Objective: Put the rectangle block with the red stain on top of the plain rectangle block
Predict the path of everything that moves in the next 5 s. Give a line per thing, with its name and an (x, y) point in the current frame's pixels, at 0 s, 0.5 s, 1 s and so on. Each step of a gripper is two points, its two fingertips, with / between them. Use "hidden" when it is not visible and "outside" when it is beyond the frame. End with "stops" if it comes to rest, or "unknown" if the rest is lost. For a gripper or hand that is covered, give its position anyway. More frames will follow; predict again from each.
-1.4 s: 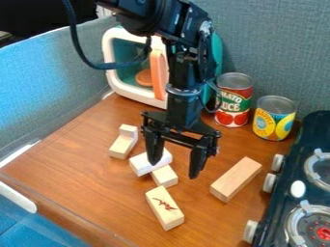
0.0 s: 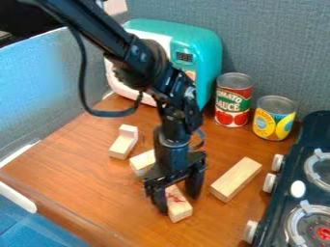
wooden block with red stain: (174, 201) (171, 195) (166, 180) (158, 152) (150, 142) (150, 143) (150, 144) (151, 146) (155, 153) (154, 152) (151, 151)
black robot gripper: (164, 212)/(194, 199) (158, 202)/(186, 193) (152, 184)/(178, 182) (149, 153)/(168, 161) (143, 144)/(159, 153) (143, 144)/(160, 154) (144, 145)/(160, 154) (145, 146)/(162, 155) (148, 152)/(165, 162) (147, 152)/(164, 162) (144, 151)/(161, 160)

